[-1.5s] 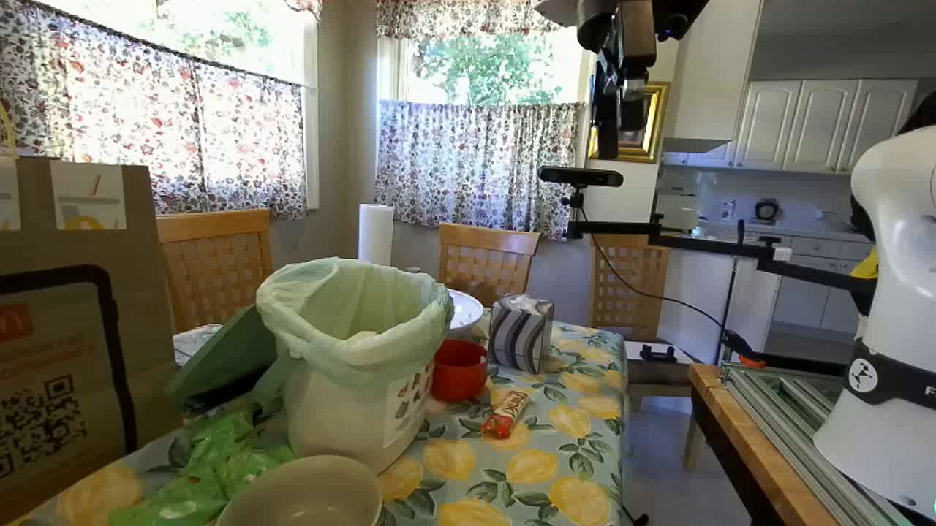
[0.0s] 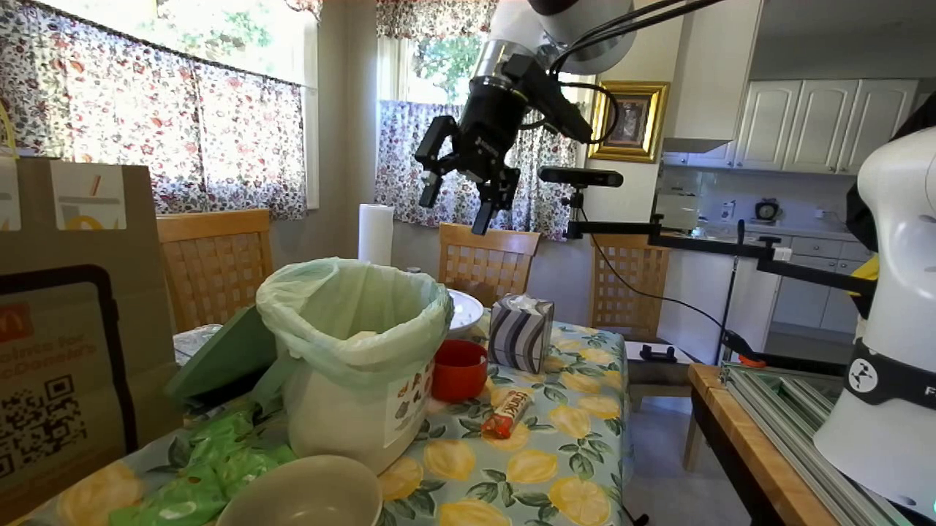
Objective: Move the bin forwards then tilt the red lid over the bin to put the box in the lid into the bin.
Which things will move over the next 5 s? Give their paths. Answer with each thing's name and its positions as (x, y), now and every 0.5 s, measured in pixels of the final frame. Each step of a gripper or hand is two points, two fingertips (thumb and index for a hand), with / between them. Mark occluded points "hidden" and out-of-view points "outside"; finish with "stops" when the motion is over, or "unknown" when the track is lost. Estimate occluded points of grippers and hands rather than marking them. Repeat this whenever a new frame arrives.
white bin with green lid and liner: (345, 364) (345, 364) (345, 364) (345, 364) (340, 363) (323, 363) (329, 364) (361, 357) (373, 367) (390, 383) (402, 398)
gripper: (477, 233)/(430, 209) (462, 265)/(405, 244) (464, 274)/(407, 254) (468, 310)/(412, 295) (445, 331)/(404, 320) (423, 327)/(412, 324) (411, 303)/(410, 302) (415, 273)/(415, 273) (420, 268)/(420, 268) (454, 283)/(454, 283) (472, 299)/(472, 299)

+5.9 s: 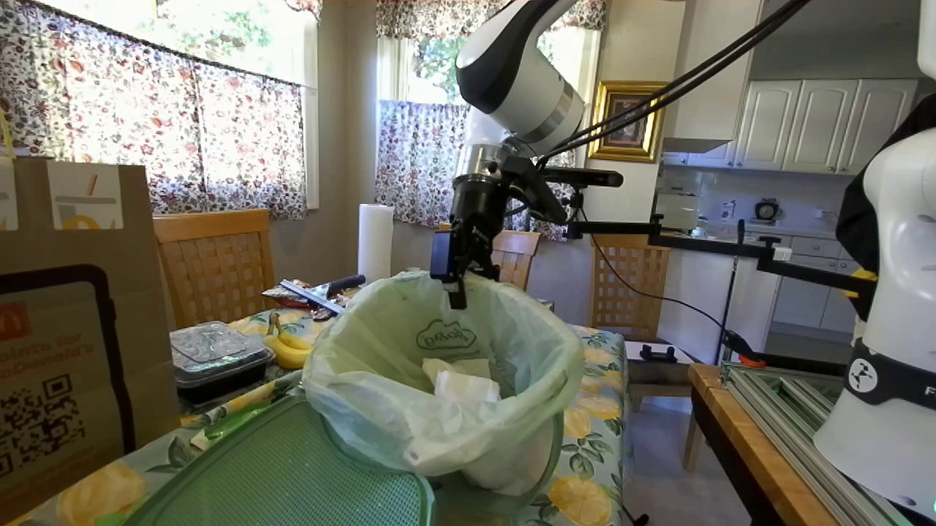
gripper: (460, 319)/(460, 319) (459, 321)/(459, 321) (476, 321)/(476, 321) (476, 323)/(476, 323) (454, 329)/(454, 329) (446, 344)/(446, 344) (449, 338)/(439, 345) (479, 310)/(441, 312) (516, 296)/(467, 291) (538, 313)/(487, 307) (526, 320)/(476, 311)

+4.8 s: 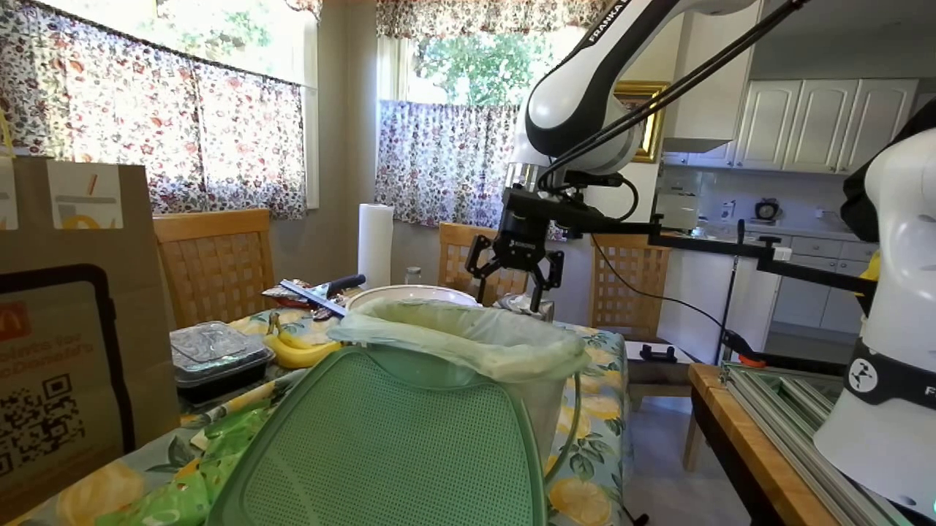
gripper: (532, 311)/(481, 304) (525, 345)/(474, 335) (524, 366)/(472, 355) (536, 382)/(484, 375) (527, 382)/(476, 375) (520, 385)/(469, 378) (536, 397)/(485, 392) (545, 407)/(497, 398) (531, 413)/(504, 407) (523, 411)/(503, 406) (529, 412)/(495, 403)

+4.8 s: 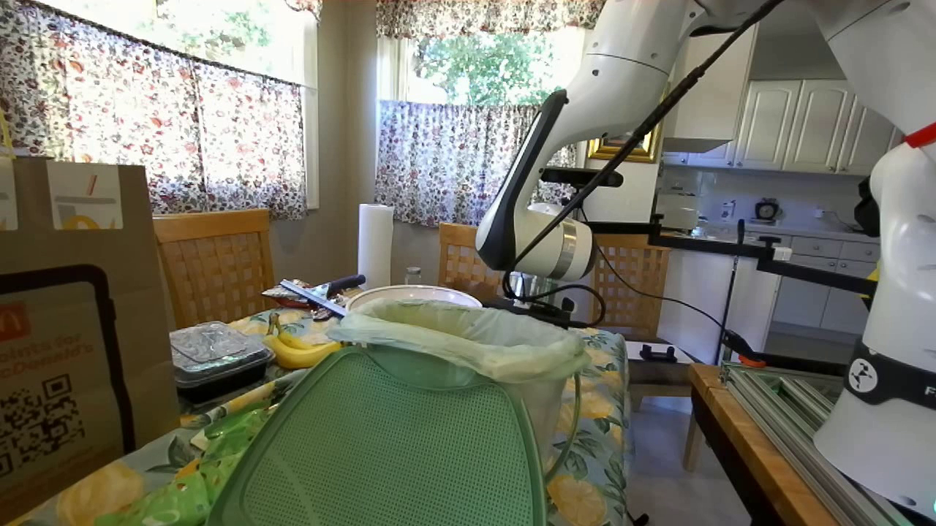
human hand: outside outside outside outside (872, 124)/(851, 131) (853, 139)/(832, 146) (851, 160)/(832, 169) (856, 177)/(837, 184) outside outside outside
gripper: (524, 412)/(500, 406) (529, 412)/(493, 403) (519, 411)/(499, 406) (524, 394)/(505, 388) (532, 373)/(512, 367) (523, 332)/(505, 324) (495, 312)/(478, 302) (480, 322)/(464, 313) (483, 339)/(461, 328) (500, 353)/(459, 336) (512, 362)/(470, 349)

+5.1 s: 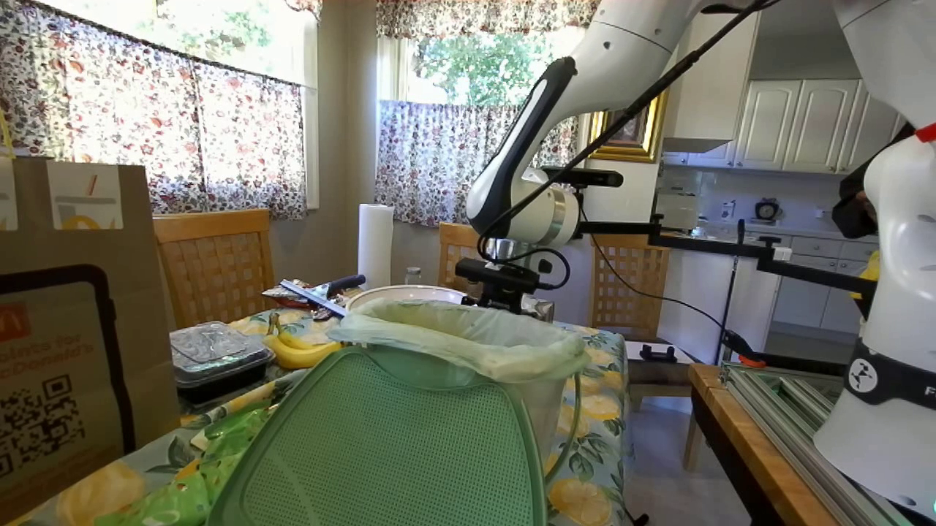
red round lid: hidden hidden hidden hidden hidden hidden (467, 279) (455, 254) (434, 243) (422, 242) (417, 241)
small orange and white snack box: hidden hidden hidden hidden hidden hidden (478, 264) (466, 243) (450, 229) (440, 229) (437, 232)
human hand: outside outside outside (875, 143)/(857, 150) (883, 119)/(865, 127) (895, 81)/(877, 90) (908, 44)/(889, 54) (929, 36)/(917, 50) outside outside outside
gripper: (511, 363)/(471, 351) (495, 365)/(479, 360) (493, 366)/(484, 364) (485, 358)/(483, 358) (482, 341)/(481, 340) (493, 315)/(491, 314) (502, 291)/(500, 290) (493, 263)/(491, 262) (477, 250)/(475, 250) (463, 247)/(462, 246) (459, 251)/(458, 251)

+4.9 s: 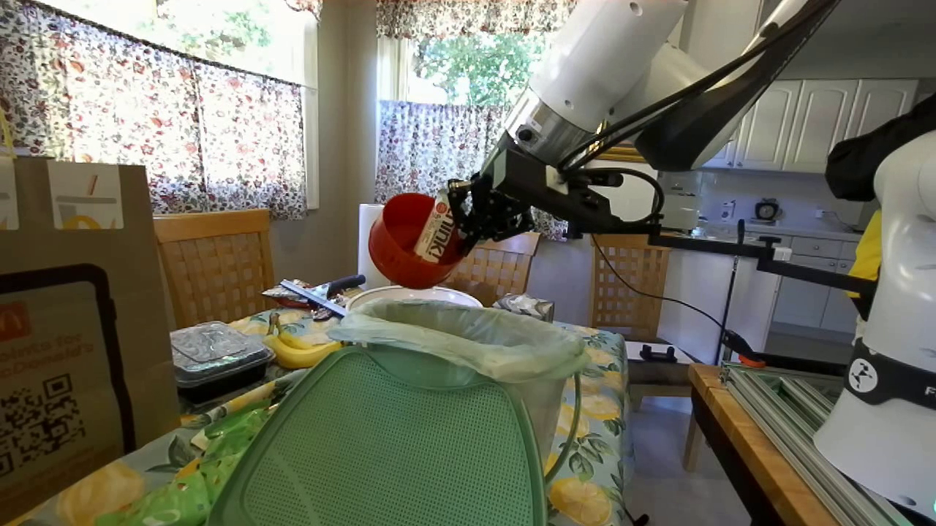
red round lid: (417, 241) (418, 242) (424, 232) (434, 223) (439, 228) (442, 221) (435, 216) (440, 224) (468, 230) (486, 209) (480, 175)
small orange and white snack box: (436, 231) (439, 236) (443, 229) (455, 218) (459, 224) (461, 219) (454, 213) (452, 227) (464, 250) hidden hidden
human hand: outside (933, 70)/(924, 85) (935, 96)/(923, 107) outside outside outside outside outside outside outside (930, 18)/(913, 26)
gripper: (459, 250)/(457, 249) (460, 252)/(458, 251) (465, 238)/(463, 238) (473, 225)/(472, 225) (482, 230)/(480, 230) (484, 220)/(482, 220) (484, 204)/(482, 204) (469, 223)/(467, 223) (504, 221)/(502, 222) (524, 194)/(522, 195) (520, 166)/(517, 166)

